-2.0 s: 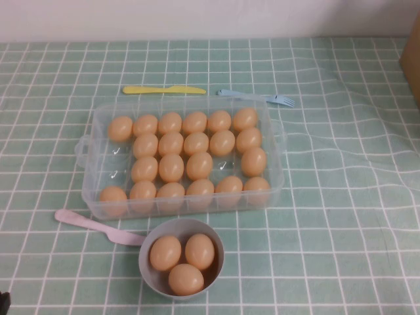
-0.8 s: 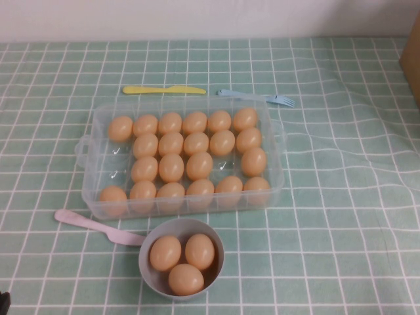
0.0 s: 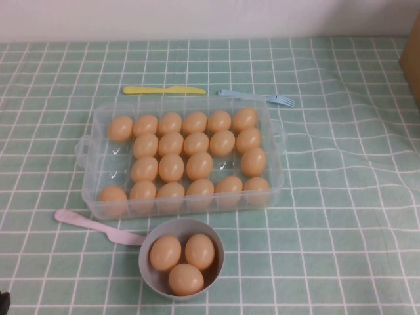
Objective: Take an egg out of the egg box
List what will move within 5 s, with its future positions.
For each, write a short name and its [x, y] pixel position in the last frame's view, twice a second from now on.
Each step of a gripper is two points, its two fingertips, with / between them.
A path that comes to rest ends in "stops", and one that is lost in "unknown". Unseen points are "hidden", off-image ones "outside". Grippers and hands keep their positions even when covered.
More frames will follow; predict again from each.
robot's right gripper: outside outside [403, 228]/[403, 228] [308, 216]/[308, 216] [250, 180]/[250, 180] [233, 168]/[243, 163] [229, 160]/[258, 156] [238, 160]/[267, 158] stops

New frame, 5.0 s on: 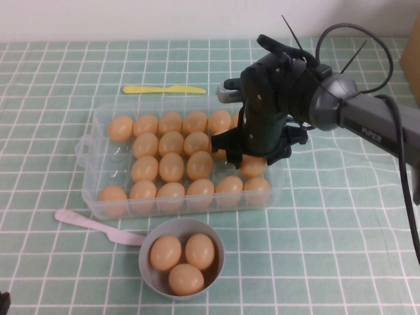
brown egg: [253, 162] [251, 164] [251, 164] [255, 141] [235, 175] [193, 237] [184, 233] [184, 231] stops
robot's right gripper: [240, 162]/[267, 160] [238, 163]/[264, 161] [238, 167]/[262, 165] [239, 148]/[262, 147] [217, 175]/[241, 165] [178, 244]/[193, 225] [170, 244]/[185, 226] [169, 245]/[187, 222] [194, 225]/[205, 209] [309, 308]/[310, 307] outside

